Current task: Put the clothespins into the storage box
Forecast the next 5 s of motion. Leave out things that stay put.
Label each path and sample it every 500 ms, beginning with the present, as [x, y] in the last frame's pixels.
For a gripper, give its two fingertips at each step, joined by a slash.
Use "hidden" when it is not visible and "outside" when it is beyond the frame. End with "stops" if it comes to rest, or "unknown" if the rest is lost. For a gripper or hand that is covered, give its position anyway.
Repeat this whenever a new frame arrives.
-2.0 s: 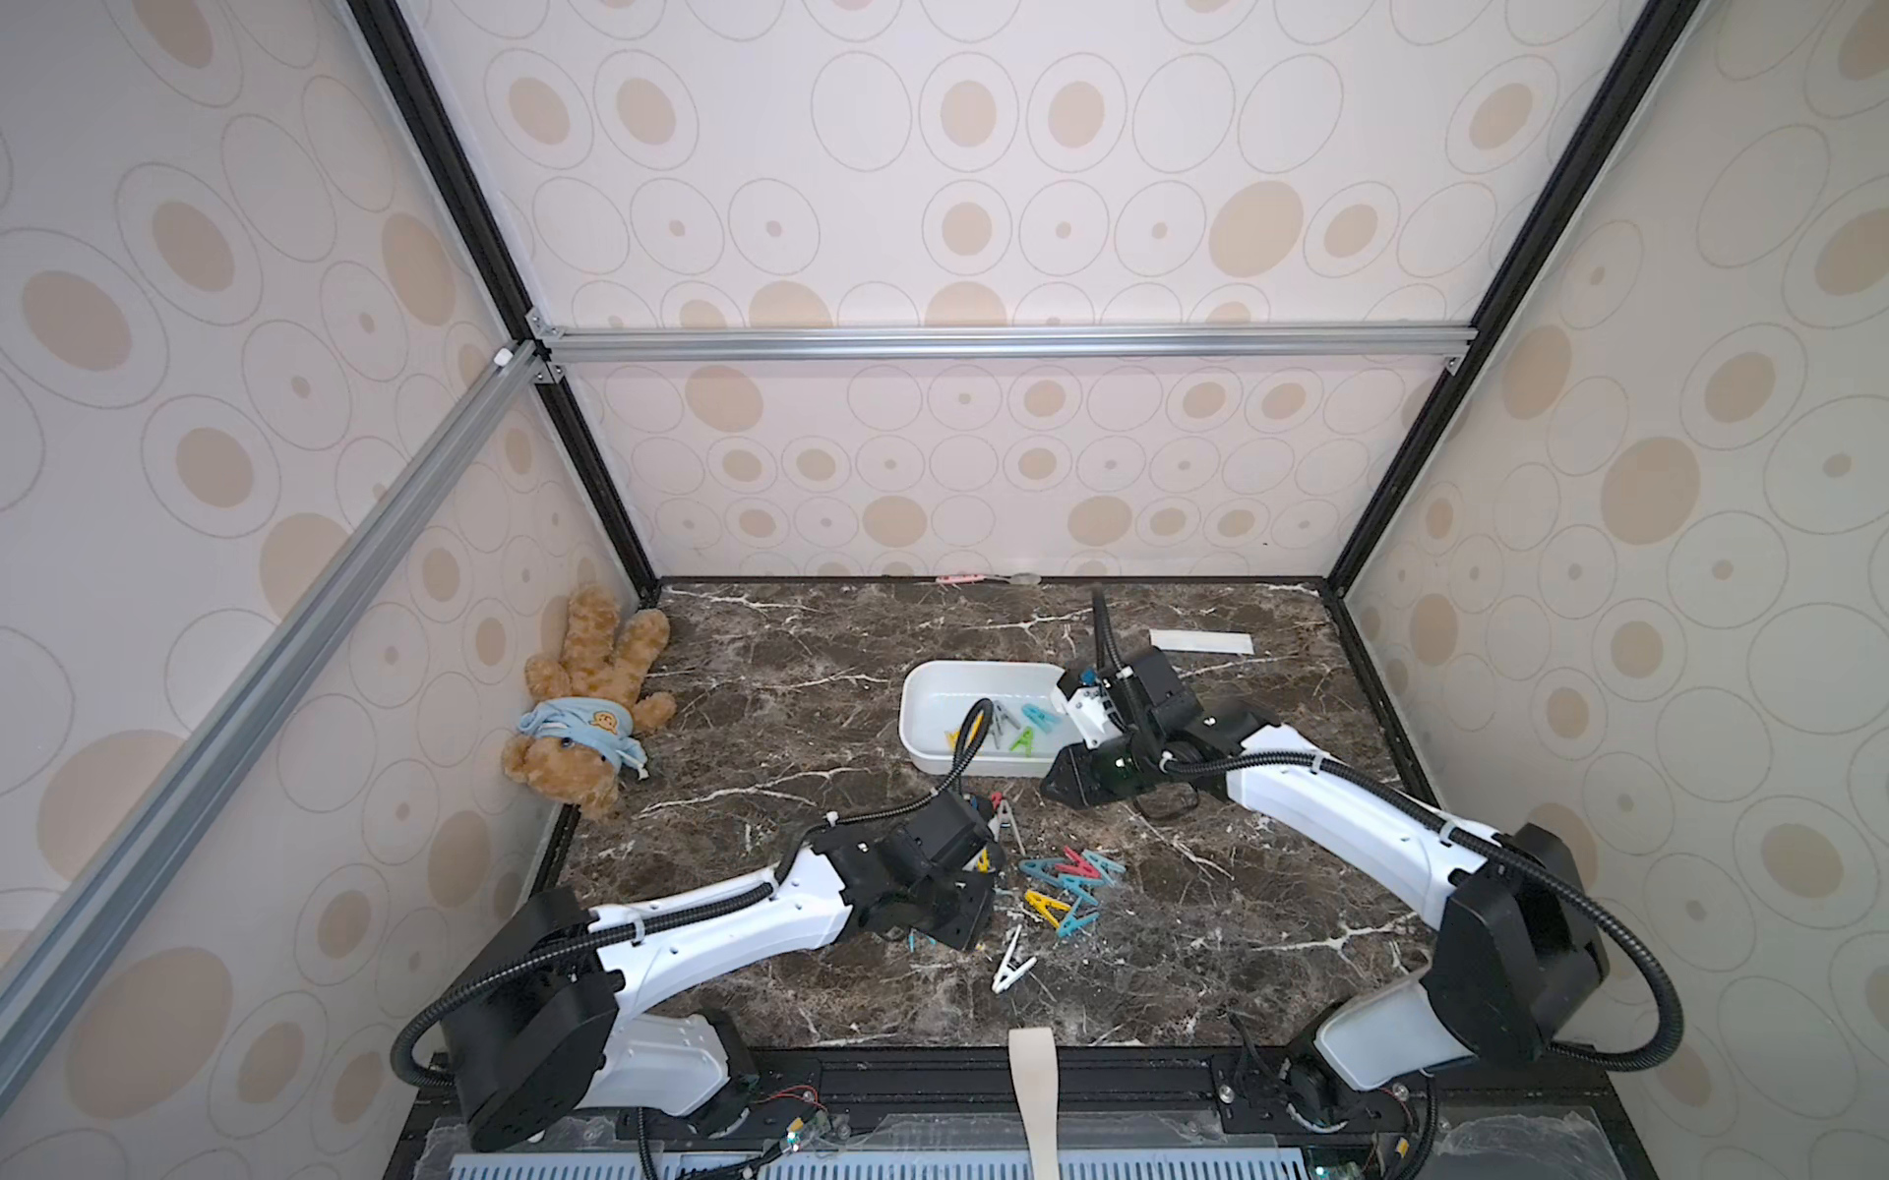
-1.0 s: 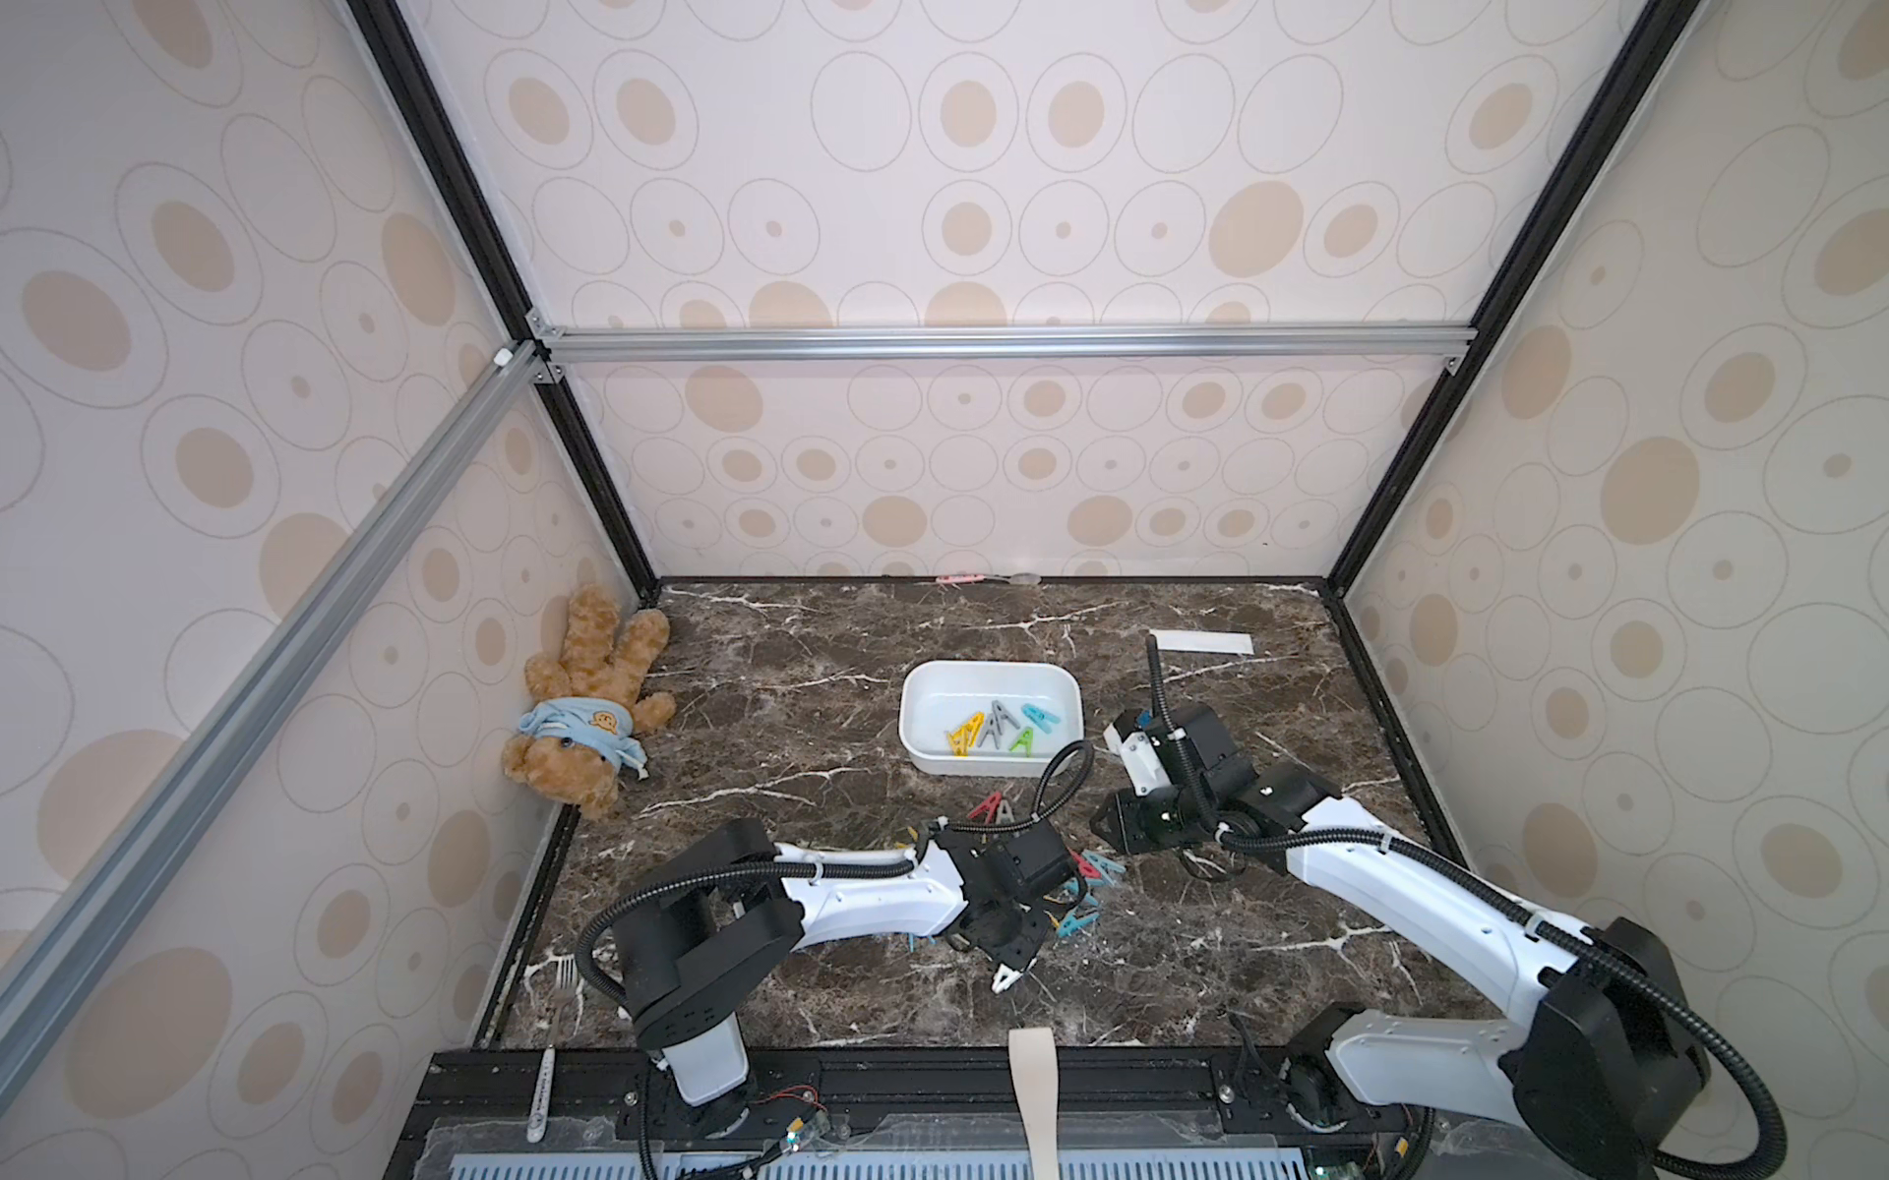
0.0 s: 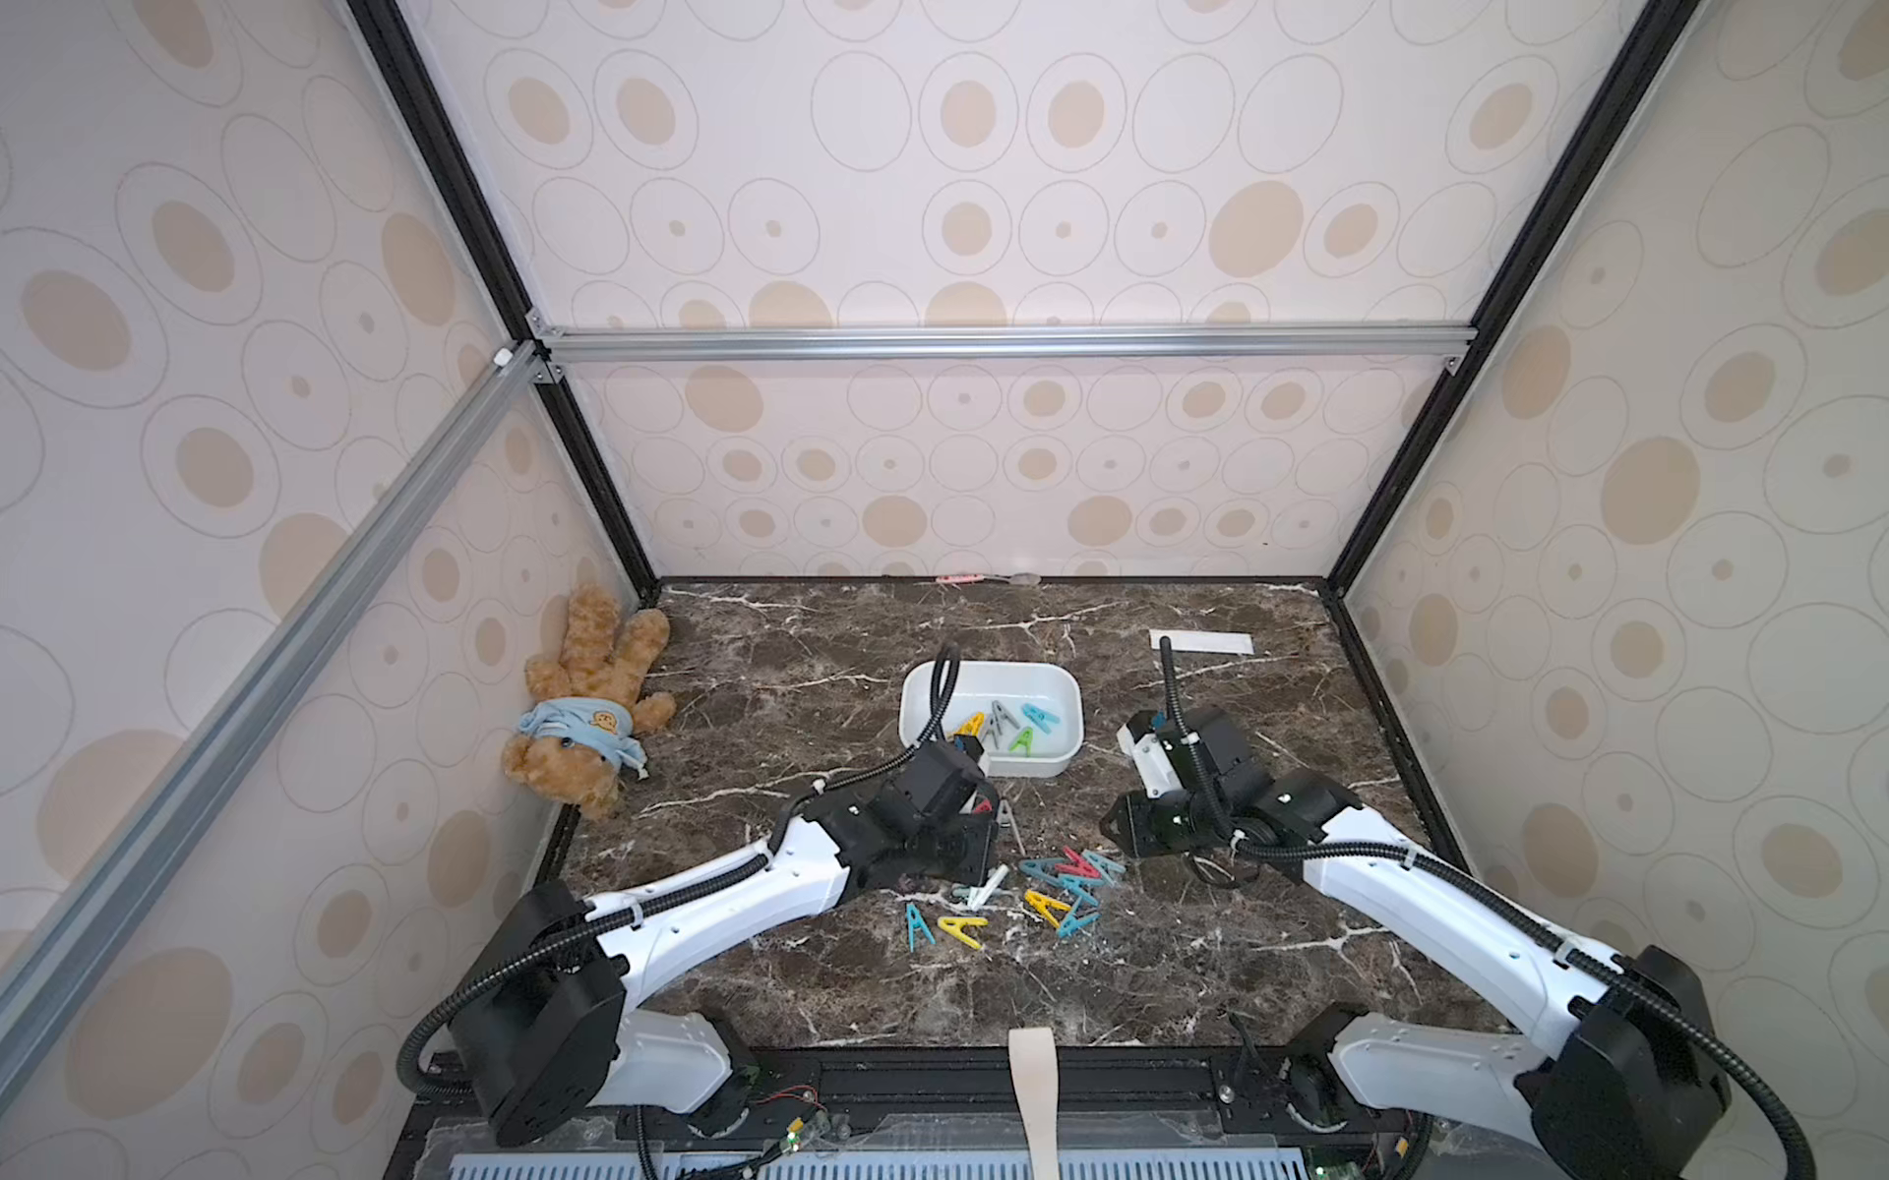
white clothespin: [983, 888] [963, 769] [980, 712] [980, 720] stops
teal clothespin: [1101, 864] [1101, 864] [1101, 864] [1101, 864] [1101, 864] hidden hidden hidden hidden [992, 696] [967, 704]
robot's left gripper: [986, 850]/[987, 850] [959, 733]/[960, 733] [974, 682]/[976, 683] [970, 688]/[979, 688] [961, 680]/[982, 680] [920, 732]/[947, 732] [912, 733]/[940, 734] [911, 741]/[938, 741] [899, 763]/[927, 764] [870, 803]/[899, 802] [848, 834]/[878, 830]
robot's right gripper: [1100, 825]/[1114, 823] [1106, 840]/[1121, 838] [1100, 843]/[1117, 842] [1102, 852]/[1119, 850] [1106, 853]/[1124, 849] [1102, 868]/[1115, 864] [1101, 875]/[1112, 872] [1103, 871]/[1105, 871] [1066, 795]/[1067, 795] [995, 707]/[996, 707] [963, 715]/[964, 715]

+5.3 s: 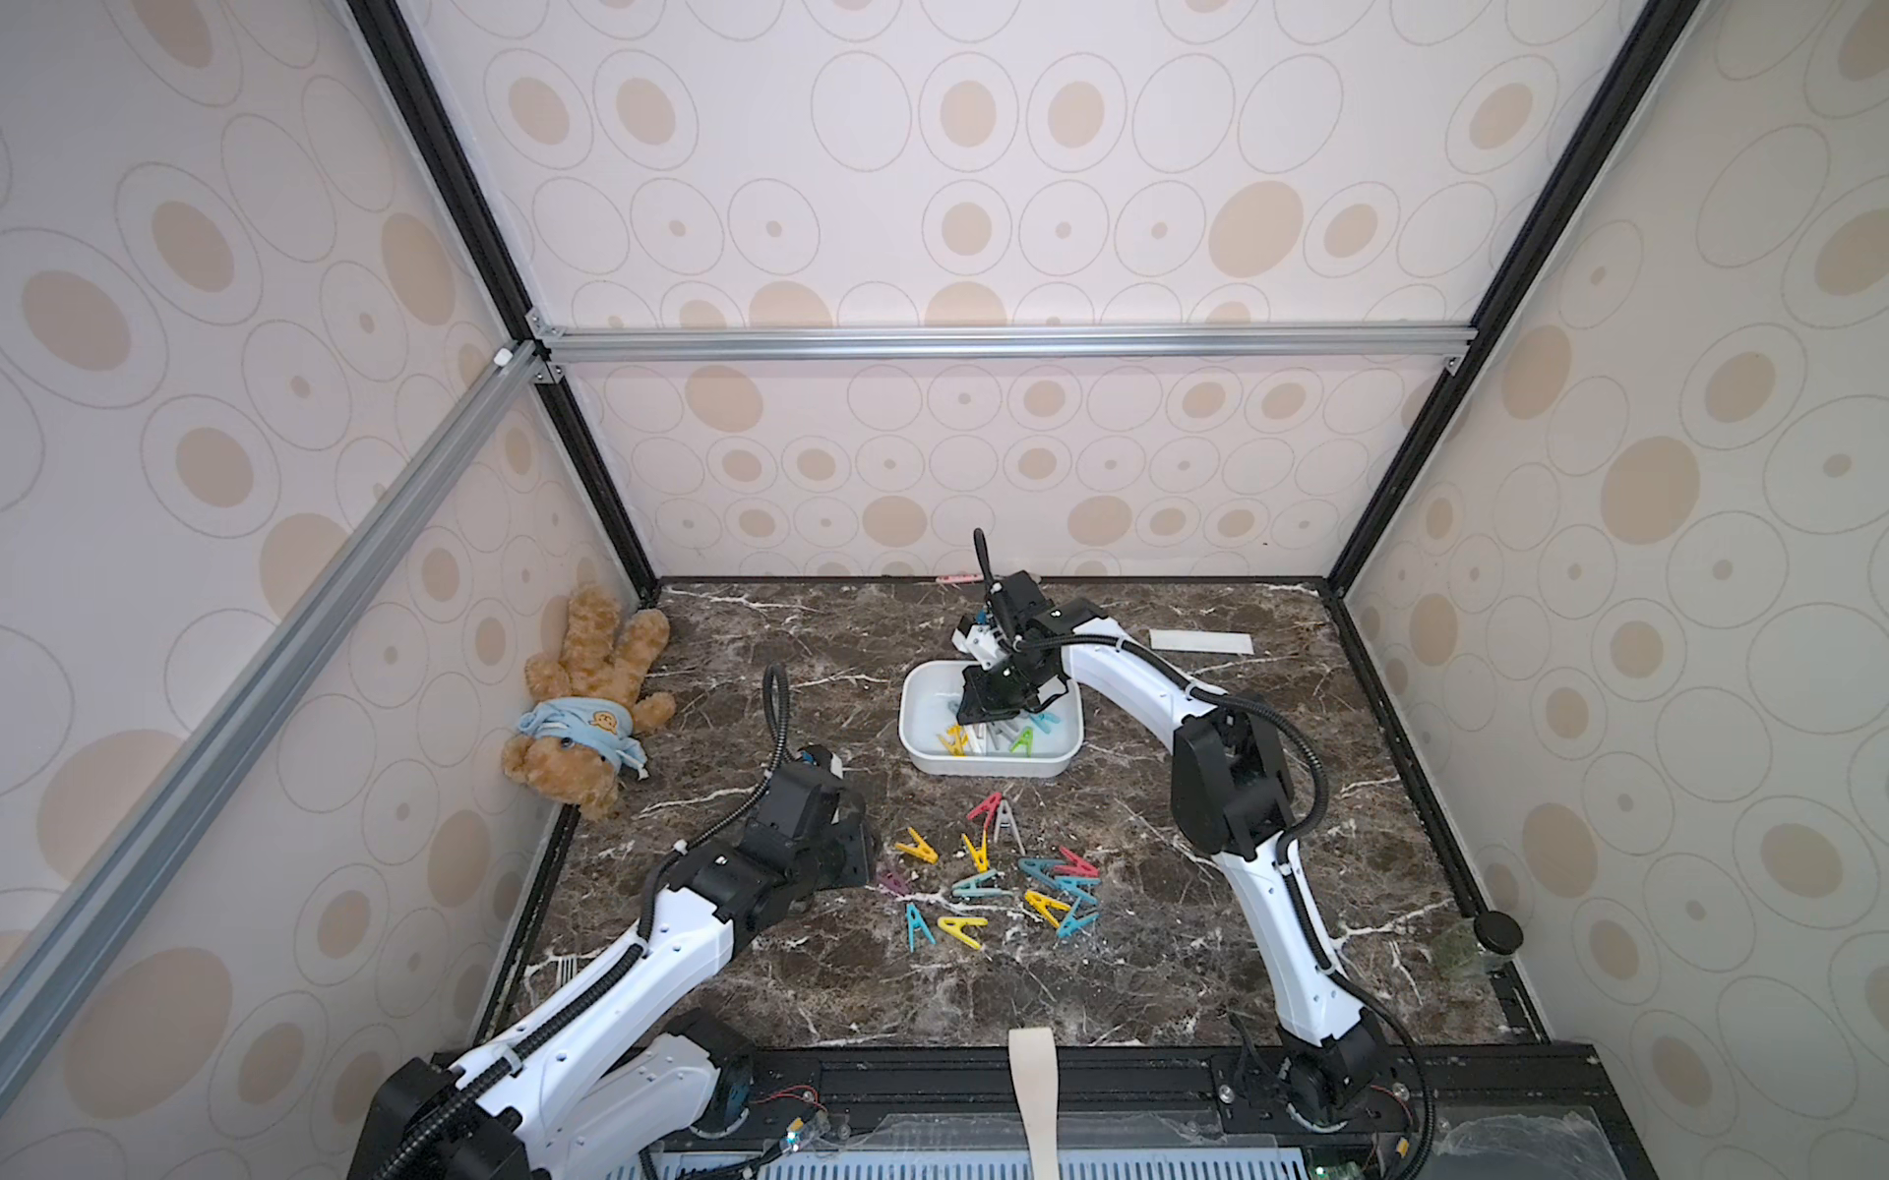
blue clothespin: [918, 923] [918, 923] [918, 923] hidden hidden hidden hidden hidden hidden hidden [987, 720]
robot's left gripper: [844, 847]/[877, 842] [855, 855]/[886, 850] [893, 907]/[922, 908] [905, 934]/[928, 935] [908, 935]/[922, 936] [910, 935]/[913, 935] [917, 889]/[919, 889] [959, 725]/[961, 725] [973, 724]/[975, 724] [970, 719]/[979, 719] [959, 698]/[984, 699]
robot's right gripper: [958, 714]/[964, 714] [961, 708]/[972, 707] [988, 772]/[999, 769] [991, 784]/[1002, 782] [991, 786]/[1001, 783] [991, 785]/[1001, 782] [1002, 773]/[1012, 770] [1060, 806]/[1071, 804] [1098, 862]/[1113, 859] stops

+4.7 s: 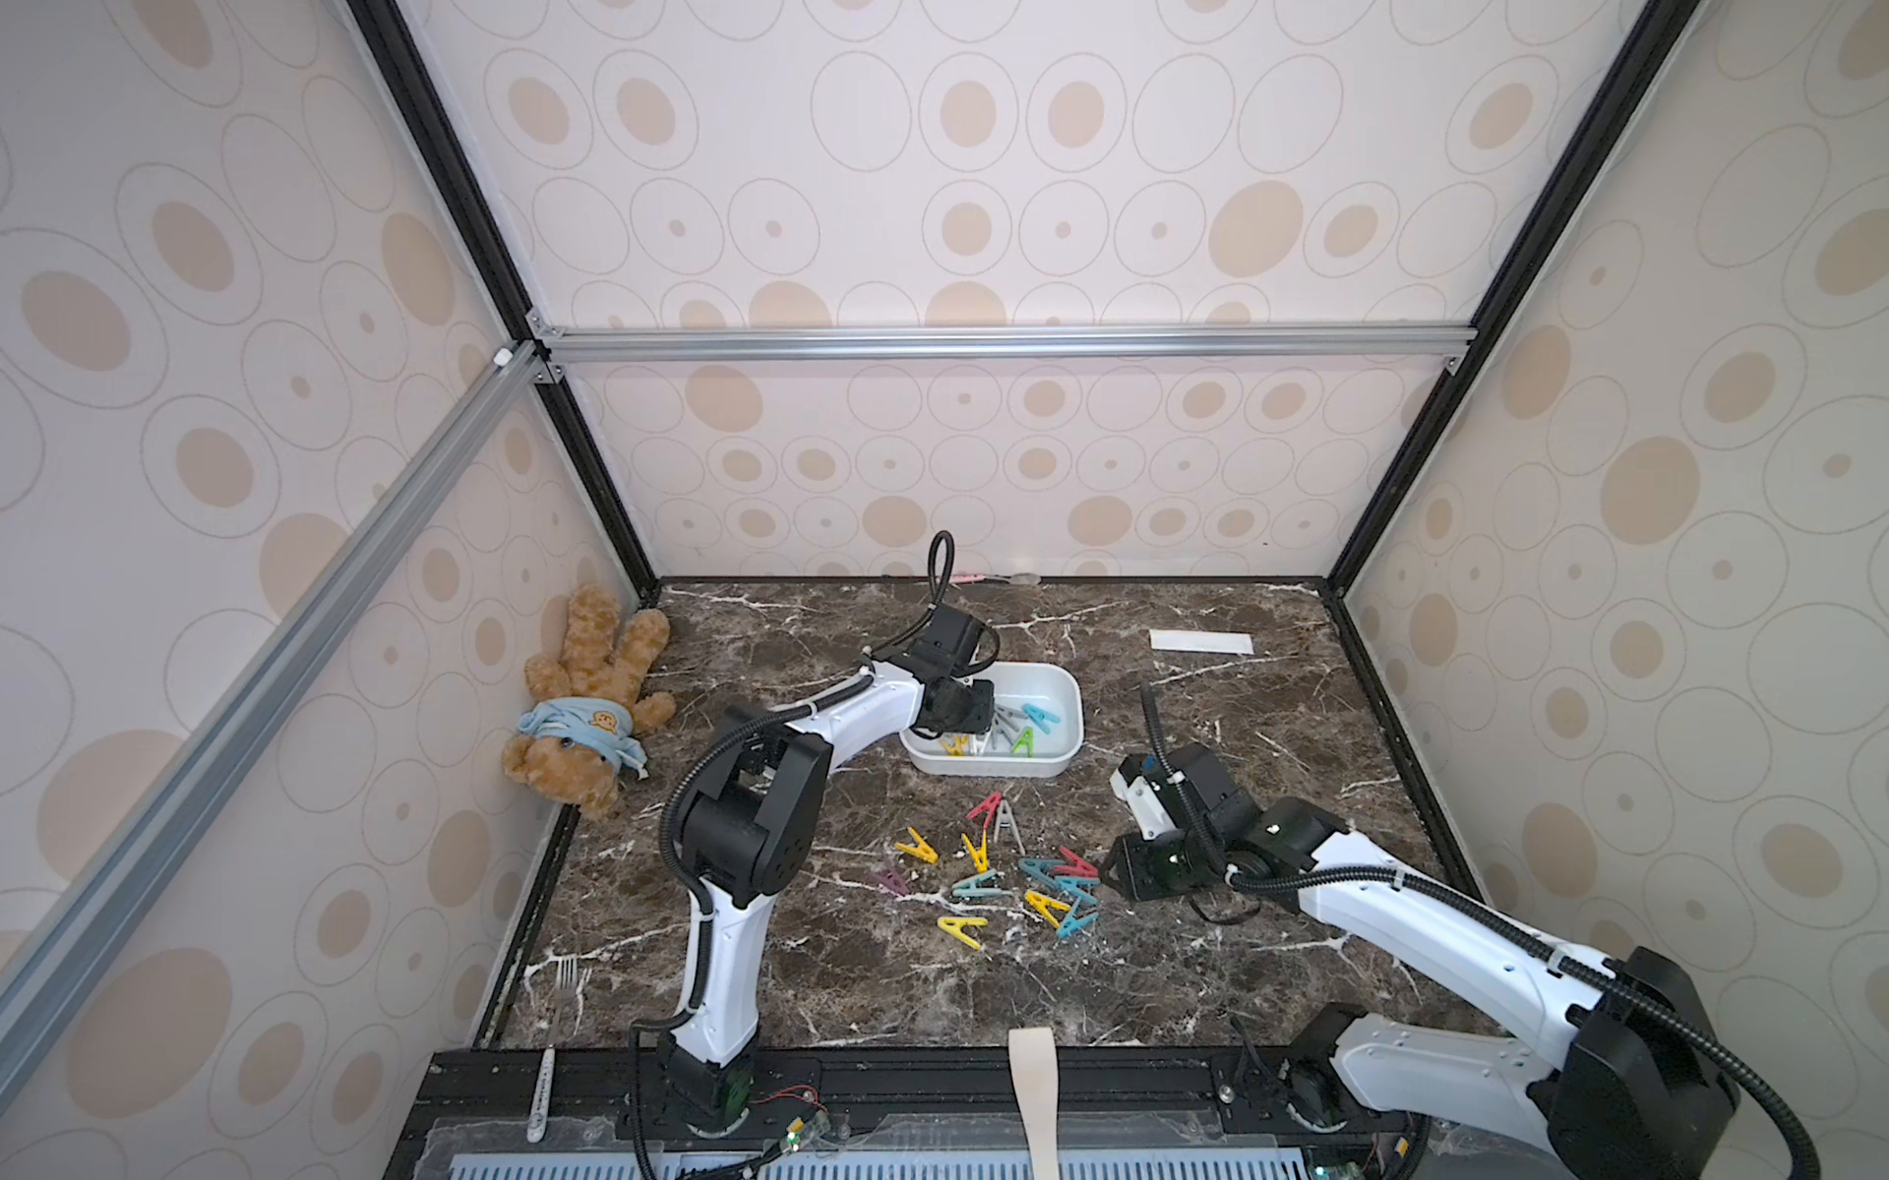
red clothespin: [1077, 864] [1077, 864] [1077, 864] [1077, 864] [1077, 864] [1080, 864] [1092, 873] [1074, 804] [1021, 702] stops
robot's left gripper: [964, 713]/[985, 714] [947, 700]/[973, 702] [905, 755]/[937, 757] [891, 783]/[924, 784] [891, 783]/[924, 784] [891, 783]/[924, 784] [890, 783]/[923, 784] [875, 803]/[908, 802] [861, 815]/[894, 811] [859, 822]/[892, 817] [856, 831]/[891, 826]
robot's right gripper: [1098, 873]/[1113, 871] [1090, 863]/[1106, 859] [1054, 842]/[1074, 834] [1053, 842]/[1069, 834] [1062, 840]/[1073, 835] [1061, 851]/[1070, 847] [1081, 854]/[1082, 853] [1057, 770]/[1058, 770] [1016, 678]/[1017, 678] stops

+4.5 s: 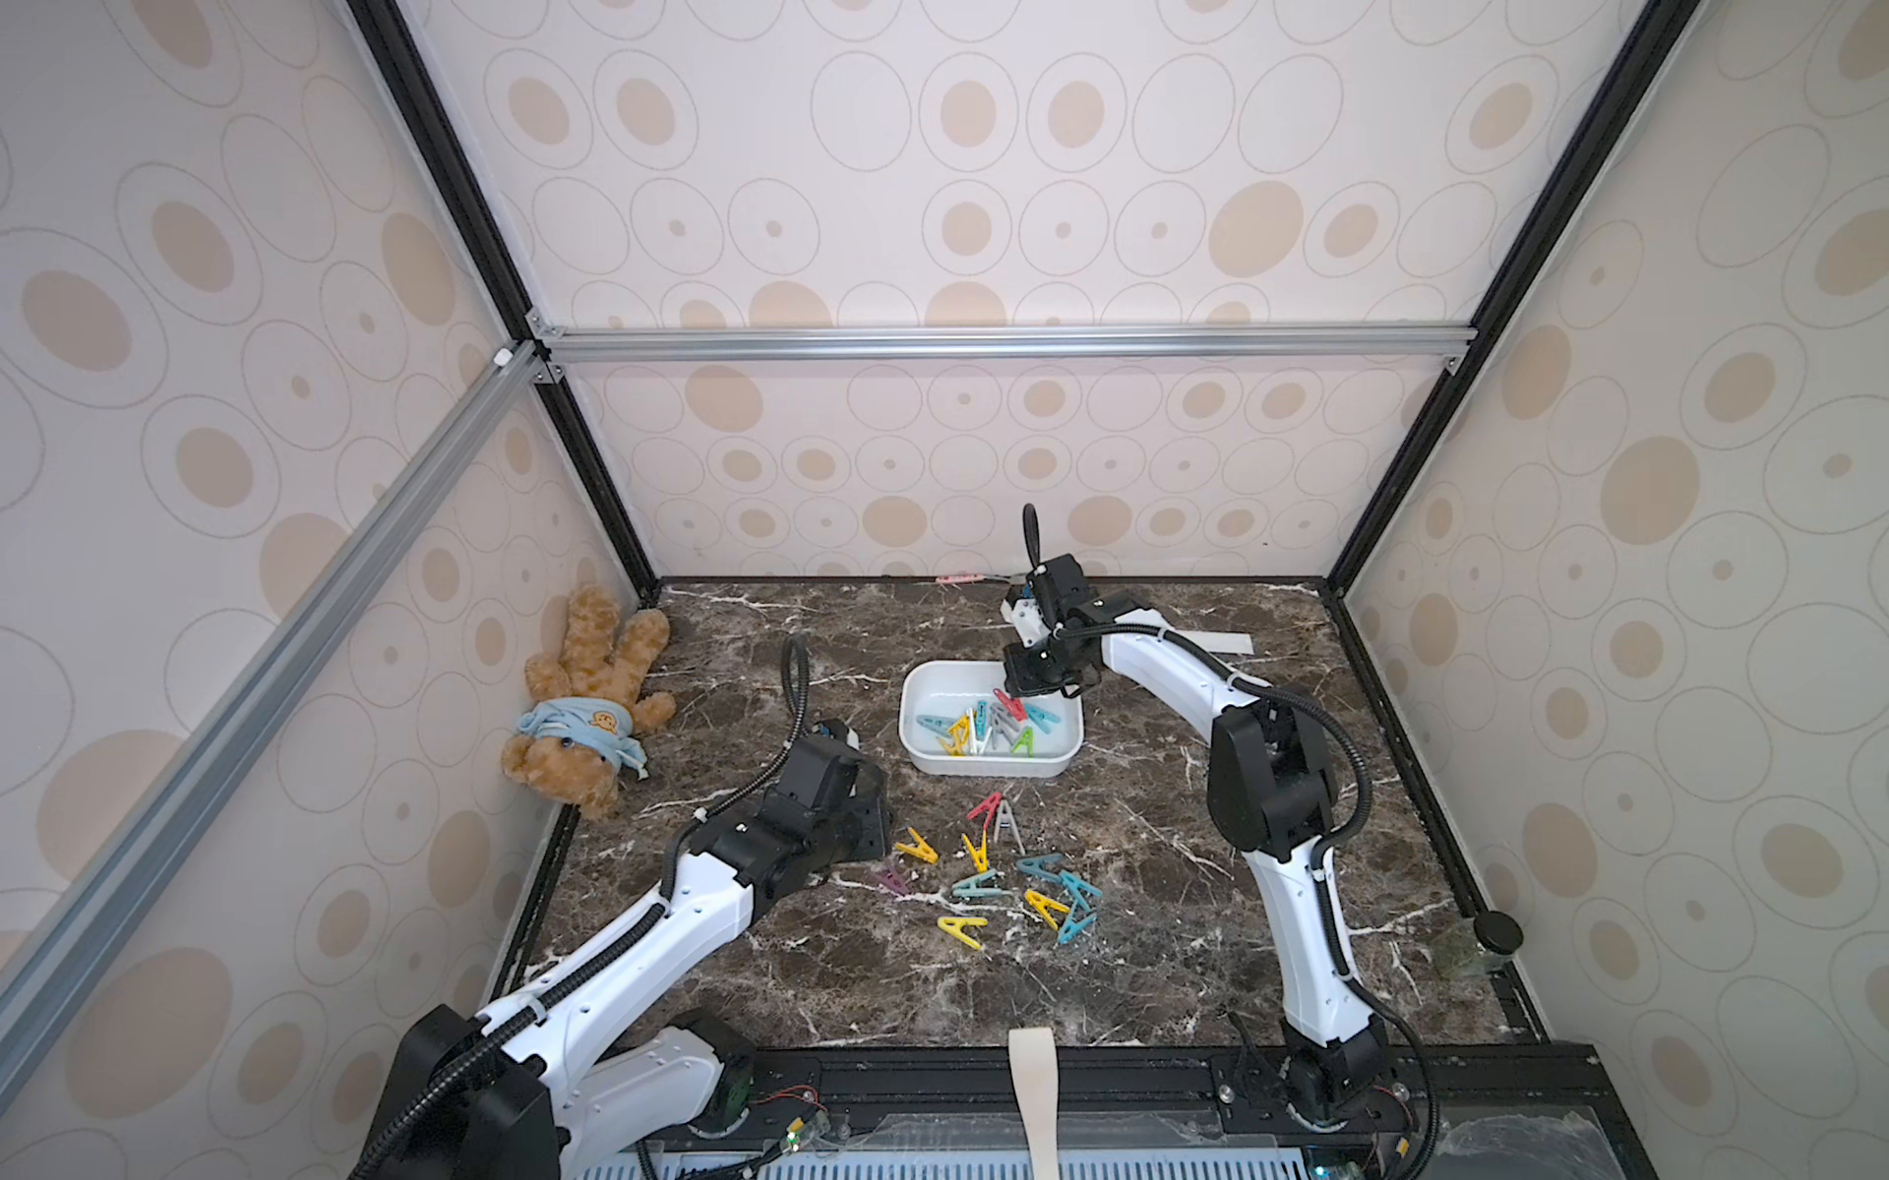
dark red clothespin: [894, 876] [894, 876] [894, 876] [894, 876] [894, 876] [894, 876] [894, 876] hidden hidden hidden [965, 714]
robot's left gripper: [859, 822]/[892, 817] [856, 830]/[890, 826] [862, 857]/[888, 855] [870, 861]/[889, 859] [863, 860]/[882, 856] [875, 861]/[894, 857] [889, 860]/[905, 858] [892, 867]/[902, 866] [894, 861]/[896, 861] [935, 730]/[938, 730] [967, 692]/[970, 692]
robot's right gripper: [1009, 680]/[1010, 680] [1006, 678]/[1017, 677] [1017, 740]/[1027, 737] [1029, 794]/[1037, 791] [1024, 793]/[1032, 791] [1024, 801]/[1032, 798] [1024, 800]/[1032, 798] [1025, 803]/[1032, 800] [1032, 805]/[1038, 803] [1072, 812]/[1079, 811] [1120, 832]/[1129, 830]

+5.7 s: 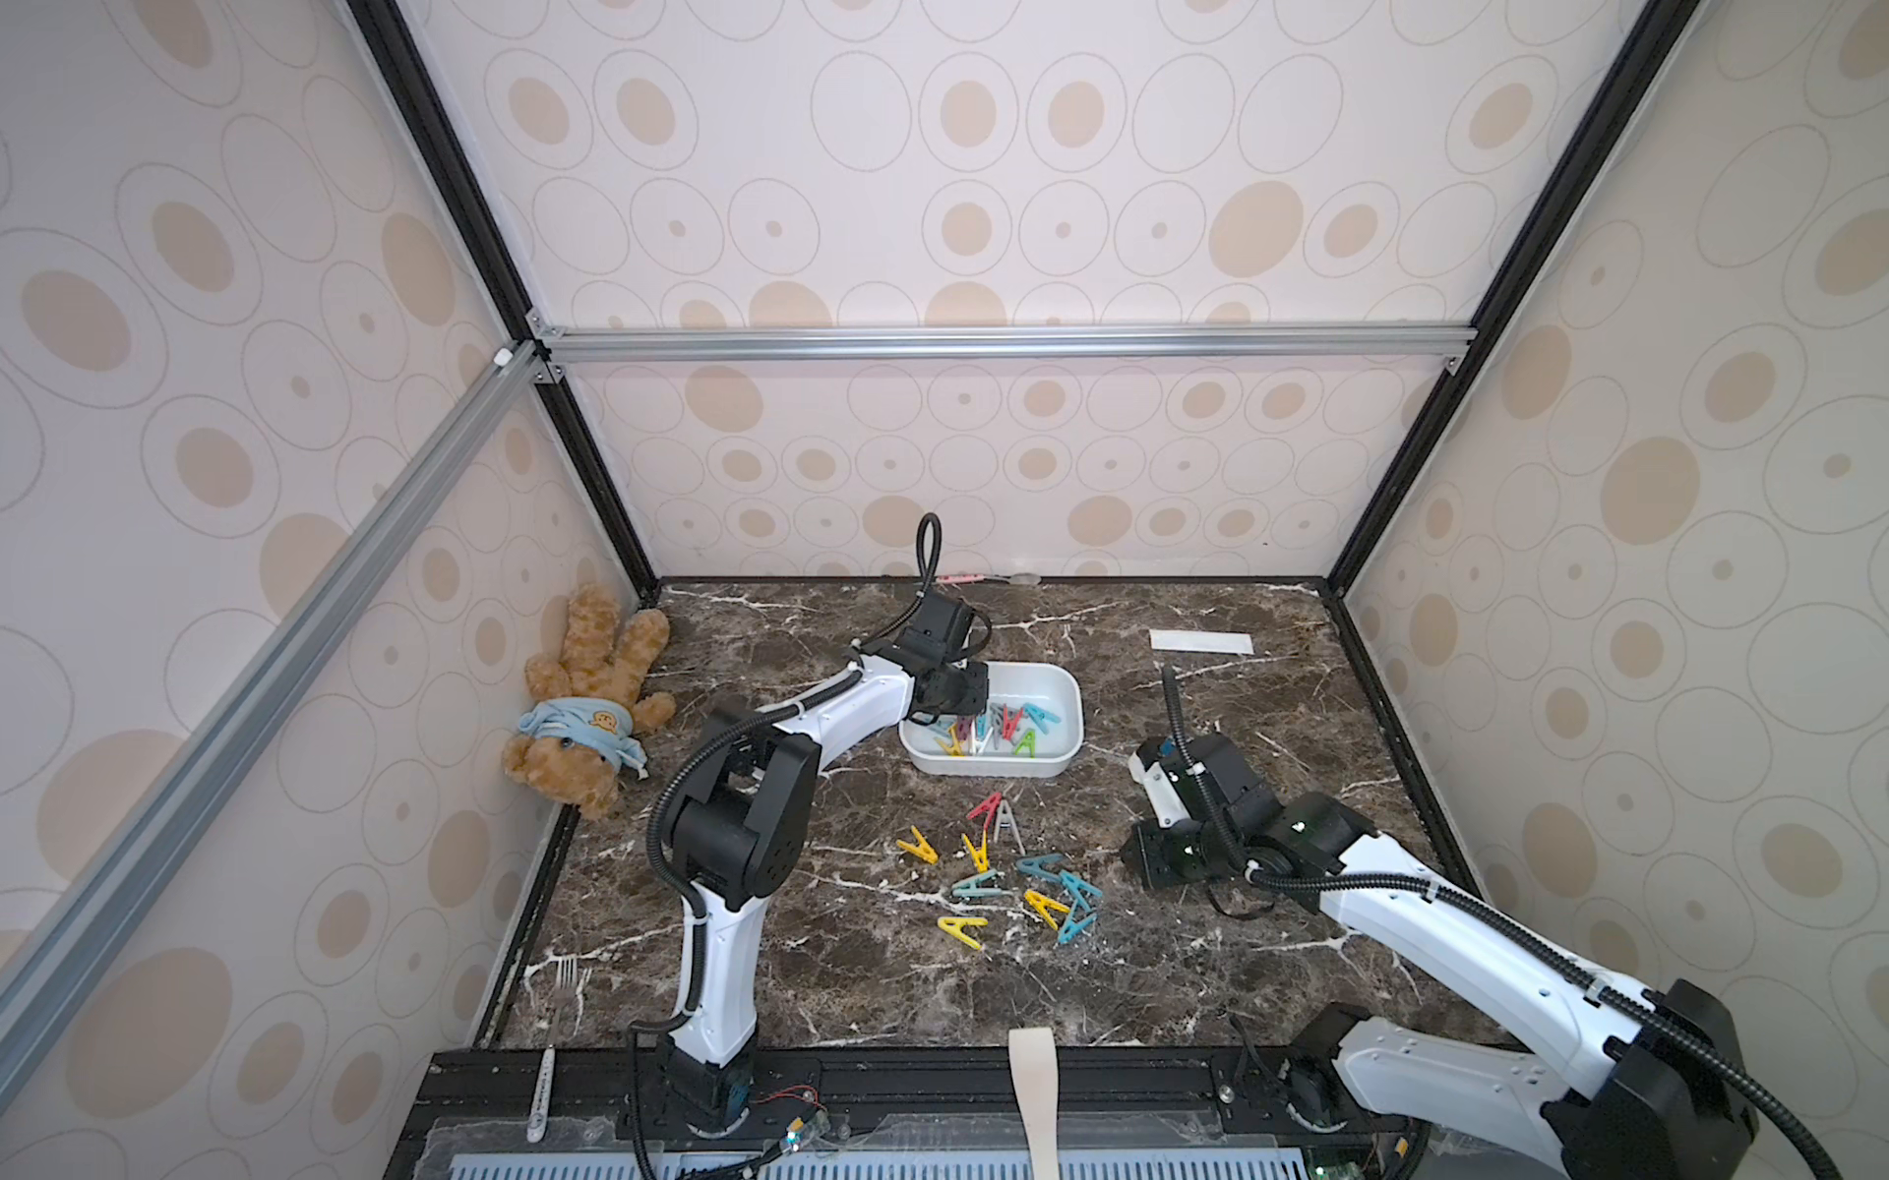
teal clothespin: [1077, 888] [1077, 888] [1077, 888] [1077, 888] [1077, 888] hidden hidden [1036, 699] [1021, 702] stops
robot's left gripper: [962, 692]/[980, 693] [943, 703]/[968, 703] [908, 739]/[938, 739] [904, 743]/[935, 743] [903, 743]/[933, 743] [903, 743]/[933, 743] [902, 743]/[933, 743] [884, 756]/[914, 755] [863, 791]/[893, 788] [868, 803]/[898, 800] [867, 827]/[897, 824]
robot's right gripper: [1119, 854]/[1129, 852] [1092, 894]/[1108, 888] [1087, 891]/[1104, 881] [1077, 888]/[1089, 880] [1075, 888]/[1082, 883] [1081, 895]/[1085, 893] [1094, 888]/[1094, 888] [1051, 759]/[1052, 759] [1026, 706]/[1026, 706] stops

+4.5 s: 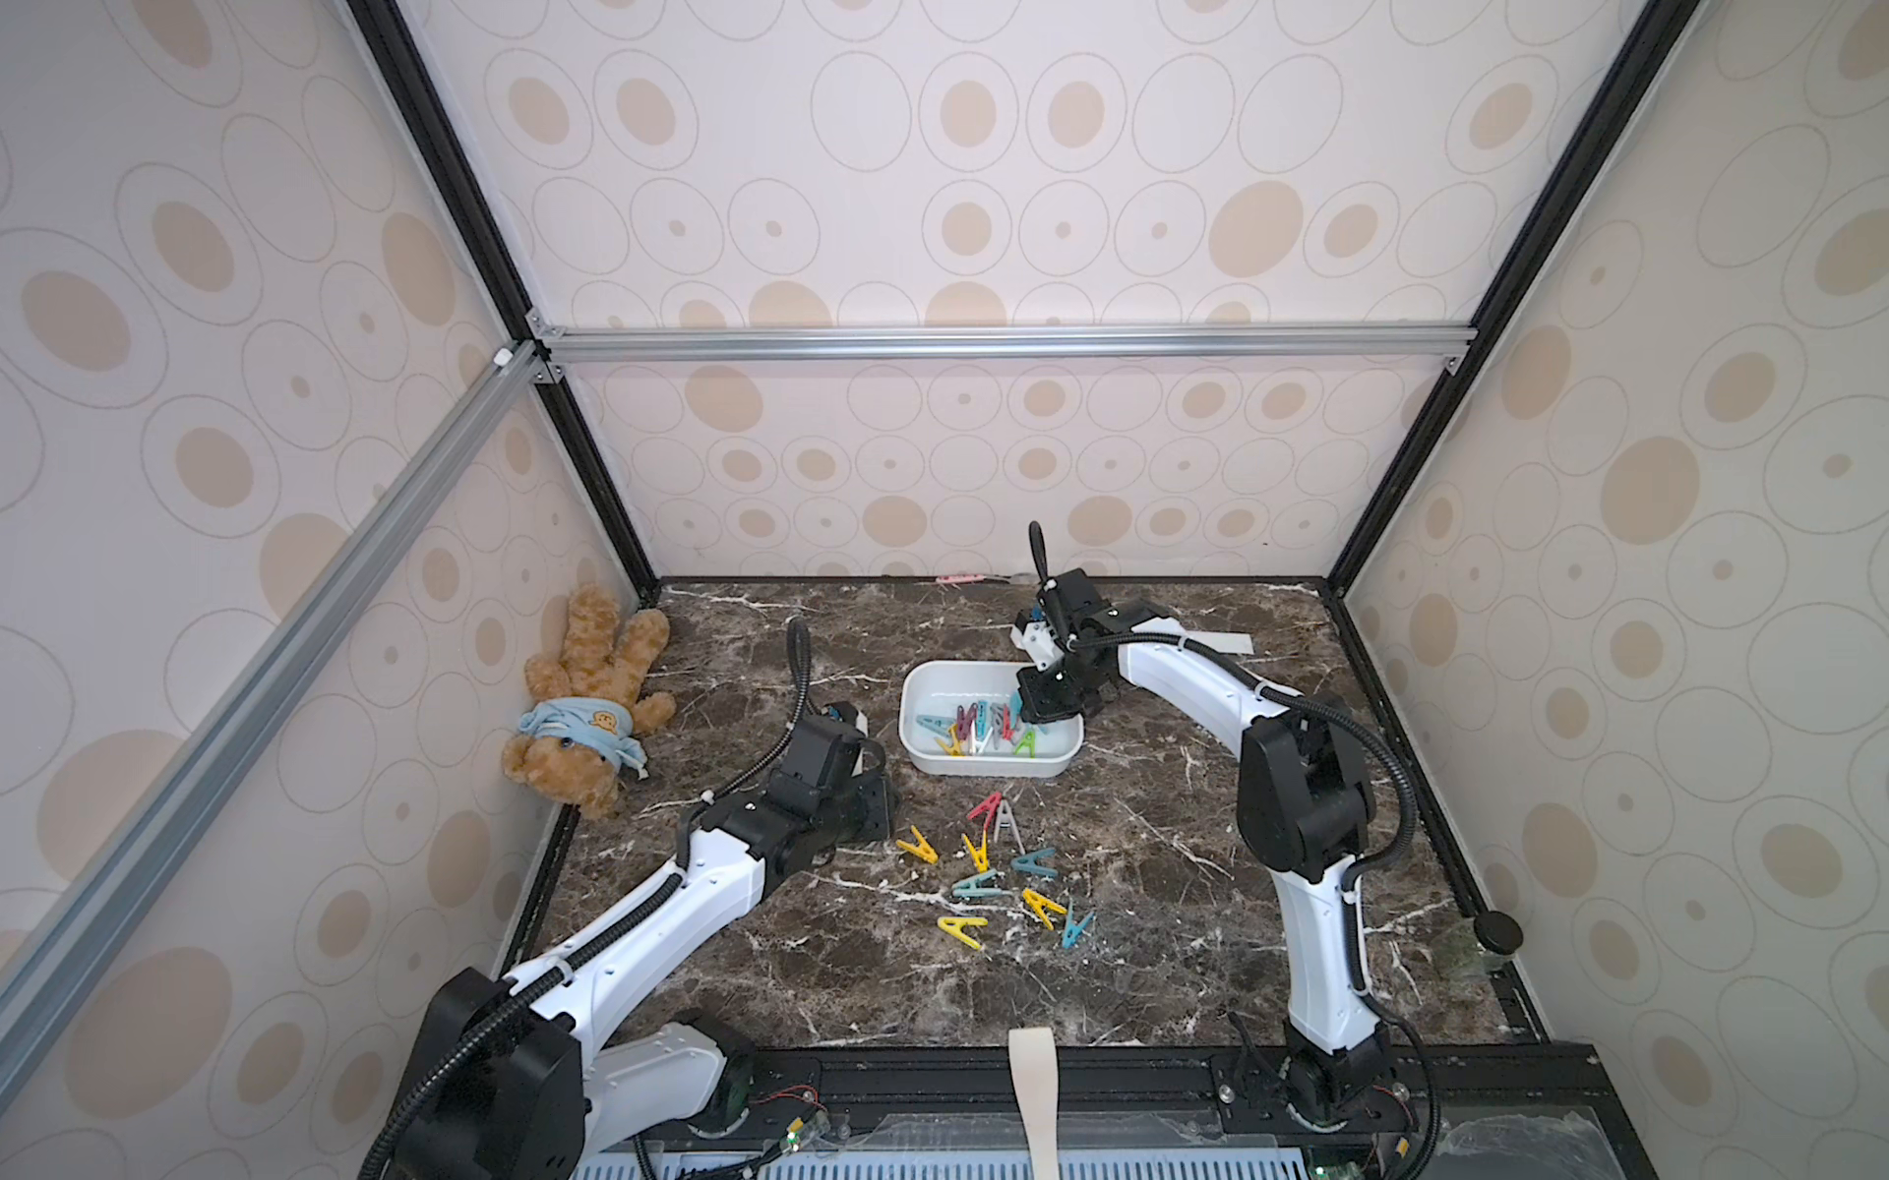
yellow clothespin: [918, 850] [918, 850] [918, 850] [918, 850] [918, 850] [918, 848] [916, 831] [914, 805] [922, 758] [944, 722] [947, 717]
robot's left gripper: [868, 803]/[898, 800] [867, 827]/[897, 824] [881, 832]/[907, 830] [895, 831]/[923, 829] [911, 829]/[934, 829] [907, 831]/[929, 831] [921, 831]/[927, 831] [923, 823]/[924, 823] [927, 724]/[928, 724] [964, 674]/[965, 674] [955, 678]/[960, 678]
robot's right gripper: [1024, 711]/[1026, 710] [1027, 708]/[1039, 705] [1027, 764]/[1039, 758] [1036, 778]/[1048, 773] [1037, 801]/[1048, 795] [1038, 799]/[1050, 793] [1042, 797]/[1053, 792] [1047, 791]/[1058, 786] [1053, 790]/[1065, 787] [1080, 821]/[1092, 819] [1080, 845]/[1094, 843]

